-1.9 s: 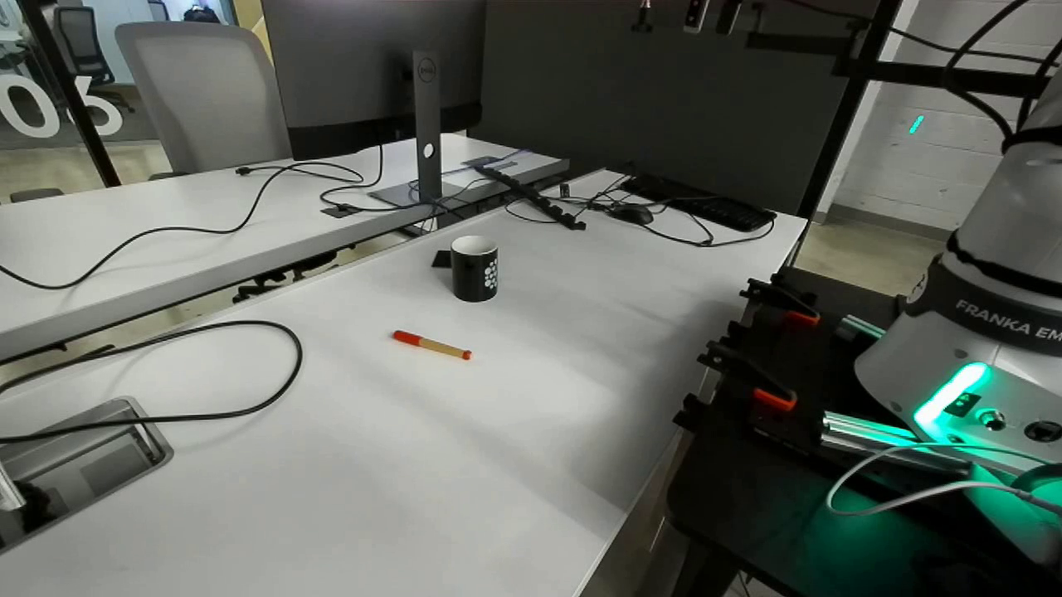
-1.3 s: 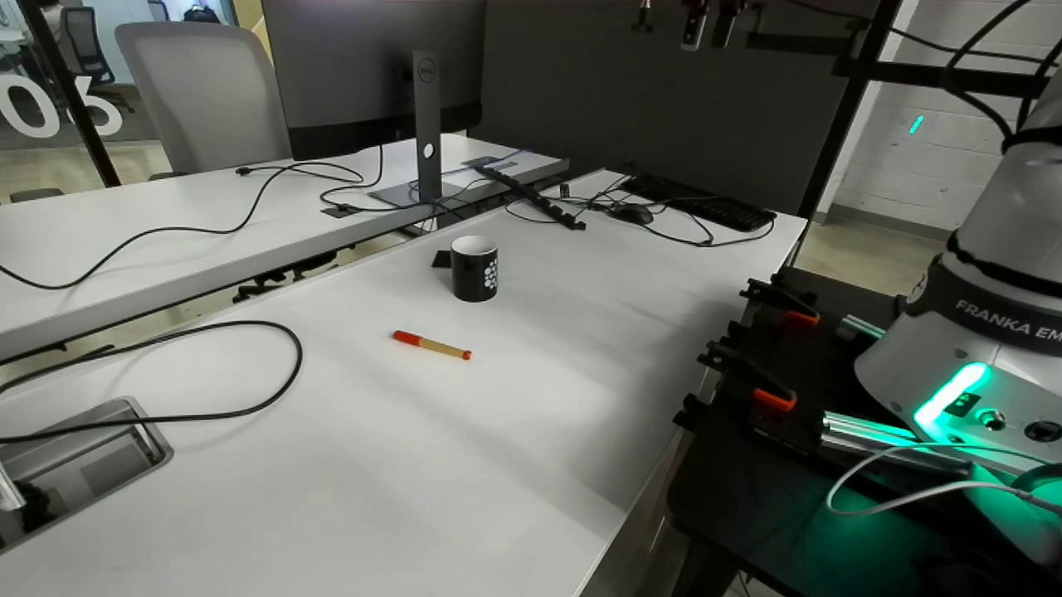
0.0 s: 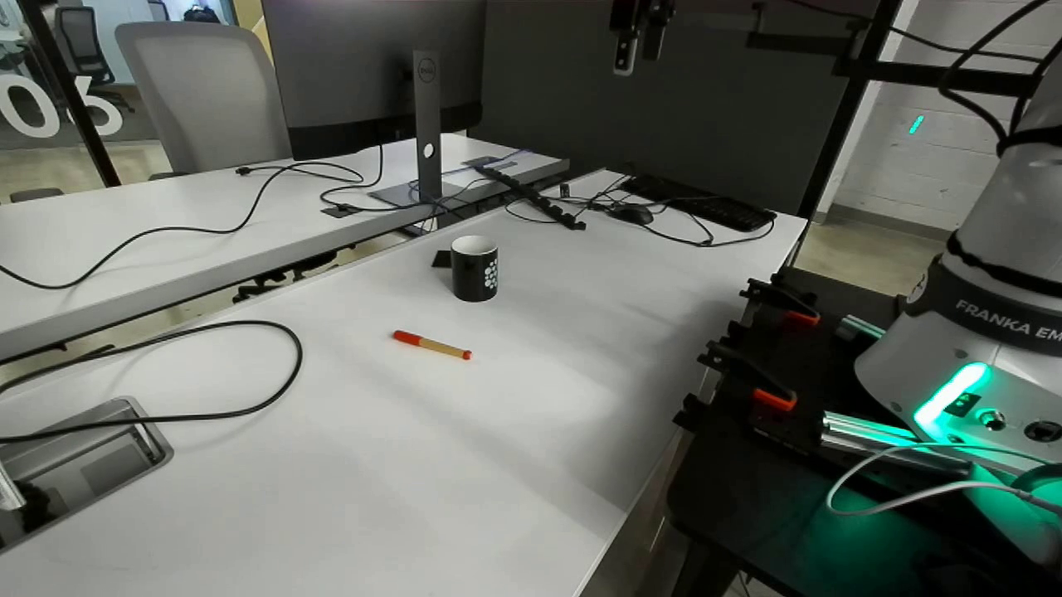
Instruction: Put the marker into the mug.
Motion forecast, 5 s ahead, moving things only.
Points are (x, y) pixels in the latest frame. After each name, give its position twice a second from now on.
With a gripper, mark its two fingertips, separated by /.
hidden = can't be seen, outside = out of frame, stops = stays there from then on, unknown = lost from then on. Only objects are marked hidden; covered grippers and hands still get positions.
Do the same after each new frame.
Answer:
gripper: (647, 58)/(622, 74) (620, 66)/(592, 86) (619, 66)/(591, 86) (595, 93)/(570, 116) (560, 123)/(538, 150) (533, 132)/(508, 160) (532, 133)/(508, 162) (509, 167)/(487, 200) (461, 193)/(434, 228) (469, 222)/(442, 255) (465, 225)/(438, 258)

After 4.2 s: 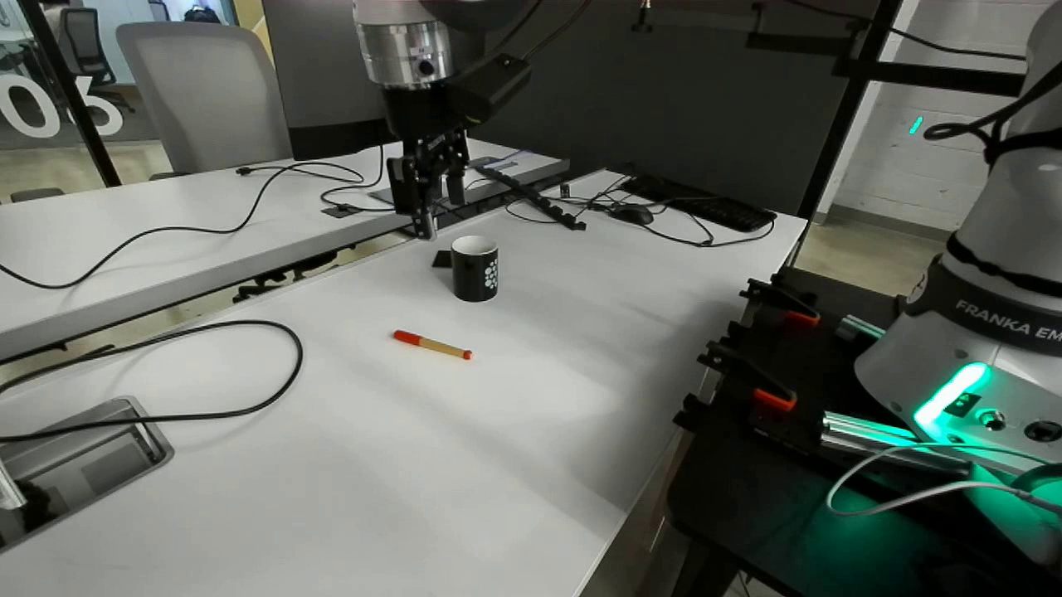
gripper: (457, 205)/(429, 238) (468, 225)/(441, 258) (463, 232)/(436, 266) (450, 271)/(424, 307) (435, 284)/(405, 319) (437, 296)/(409, 331) (439, 305)/(412, 340) (436, 305)/(409, 340) (431, 308)/(404, 345) (433, 313)/(406, 350) (429, 316)/(403, 354)

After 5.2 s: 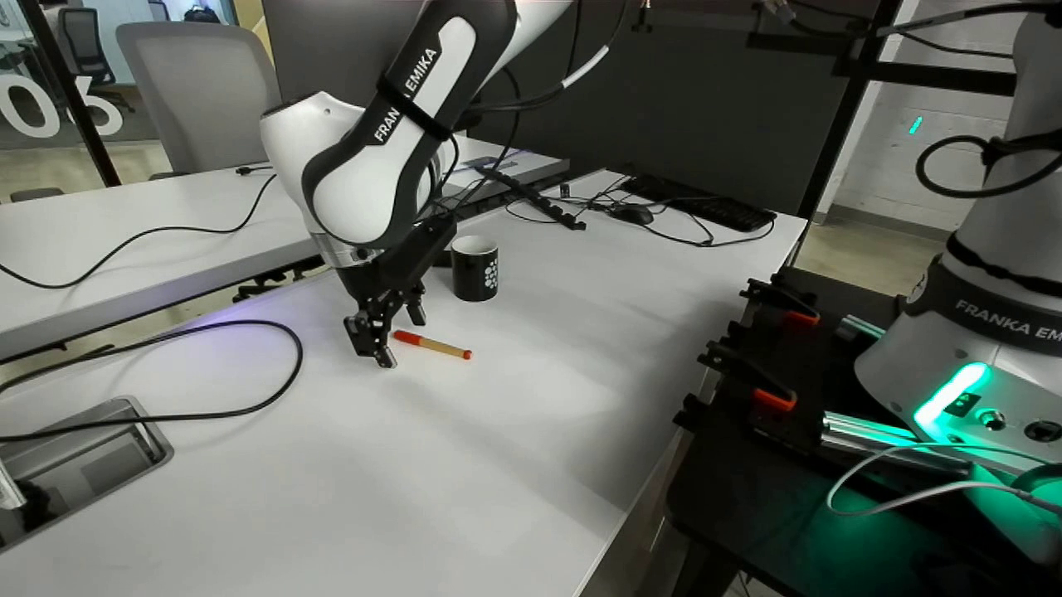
orange marker with red cap: (431, 345) (431, 345) (431, 345) (431, 345) (431, 345) (431, 345) (430, 345) (428, 345) (422, 345) (411, 342) (408, 325)
gripper: (422, 323)/(395, 362) (419, 328)/(389, 368) (428, 318)/(399, 356) (428, 318)/(399, 356) (429, 321)/(400, 359) (423, 324)/(394, 360) (418, 334)/(402, 353) (414, 336)/(407, 344) (406, 333)/(398, 342) (393, 329)/(384, 337) (392, 312)/(383, 320)

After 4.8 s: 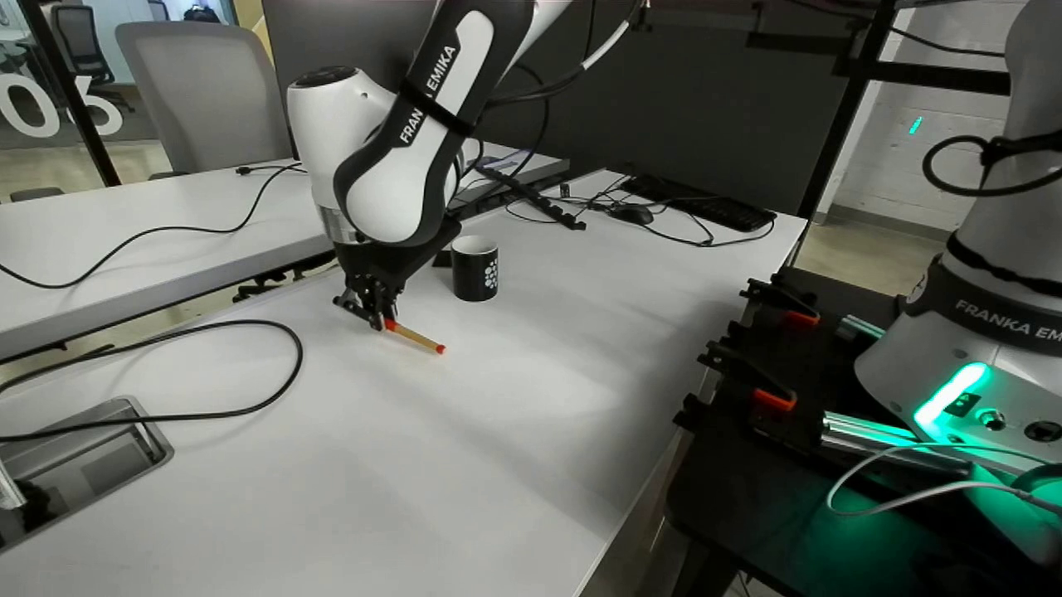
orange marker with red cap: (410, 333) (404, 311) (400, 293) (402, 286) (397, 282) (387, 268) (370, 228) (354, 183) (357, 179) (364, 176) (390, 175)
gripper: (391, 319)/(383, 327) (389, 297)/(380, 304) (382, 266)/(371, 273) (385, 261)/(374, 267) (386, 261)/(375, 267) (372, 241)/(360, 245) (357, 200)/(345, 202) (343, 146)/(329, 147) (347, 142)/(334, 144) (352, 146)/(339, 148) (385, 143)/(372, 144)

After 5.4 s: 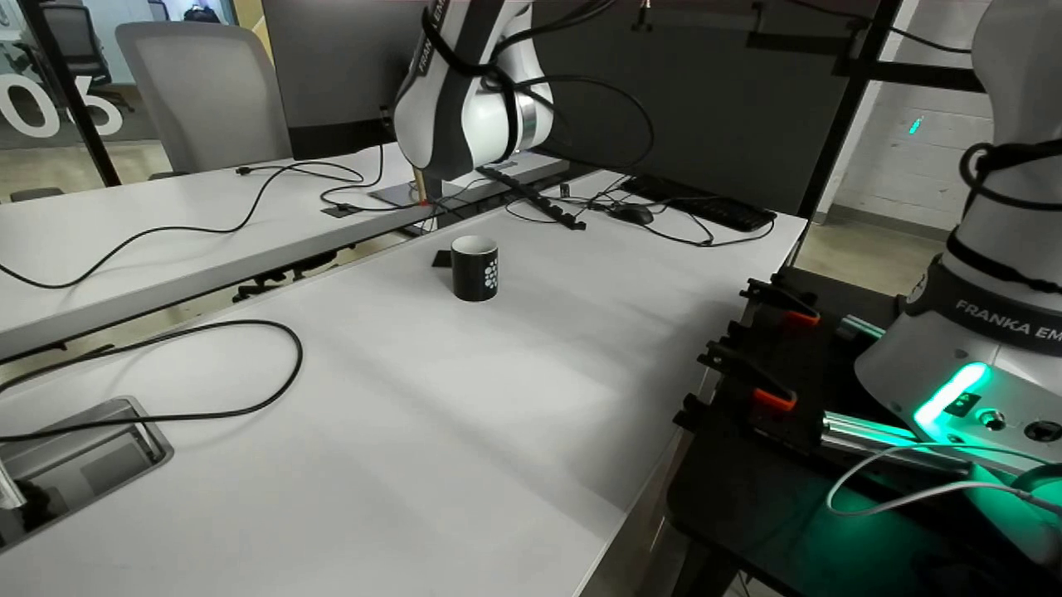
orange marker with red cap: (418, 171) (441, 181) (458, 190) (465, 195) (473, 201) (476, 207) (471, 223) (471, 259) stops
gripper: (414, 143)/(402, 143) (446, 152)/(435, 152) (454, 159)/(442, 159) (457, 164)/(446, 164) (474, 176)/(463, 176) (479, 180)/(467, 180) (472, 185)/(460, 185) (482, 184)/(451, 184) (493, 183)/(444, 181) stops

